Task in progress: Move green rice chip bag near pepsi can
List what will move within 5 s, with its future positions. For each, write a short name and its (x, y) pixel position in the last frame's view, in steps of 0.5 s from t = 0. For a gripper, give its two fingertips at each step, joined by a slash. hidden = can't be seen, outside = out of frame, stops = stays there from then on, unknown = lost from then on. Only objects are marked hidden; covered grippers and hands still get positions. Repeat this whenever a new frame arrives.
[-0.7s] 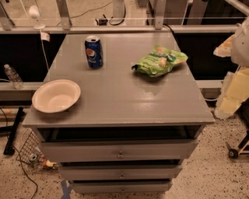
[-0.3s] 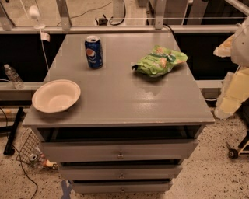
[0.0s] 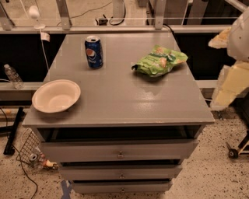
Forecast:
green rice chip bag: (160, 61) (160, 61) (160, 61) (160, 61) (160, 61) (160, 61) (159, 61) (157, 60) (156, 59) (156, 58) (151, 55)
robot gripper: (209, 44)/(213, 108) (184, 23)/(190, 86) (175, 16)/(183, 78) (173, 33)/(187, 85) (167, 41)/(183, 87) (158, 43)/(175, 87) (153, 47)/(167, 81) (151, 51)/(159, 72) (150, 51)/(155, 67) (149, 51)/(153, 64) (144, 47)/(148, 61)

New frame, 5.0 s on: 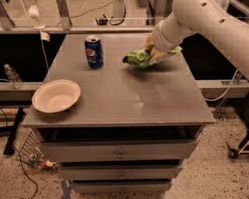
green rice chip bag: (151, 55) (139, 48) (129, 50) (119, 57) (114, 60) (111, 61) stops
robot gripper: (144, 47)/(148, 61) (134, 39)/(138, 55) (124, 42)/(129, 58) (116, 48)/(121, 65) (110, 52)/(116, 68) (107, 53)/(114, 69) (105, 53)/(112, 69) (100, 51)/(117, 74) (97, 45)/(121, 78) (101, 38)/(130, 79) (120, 31)/(146, 77)

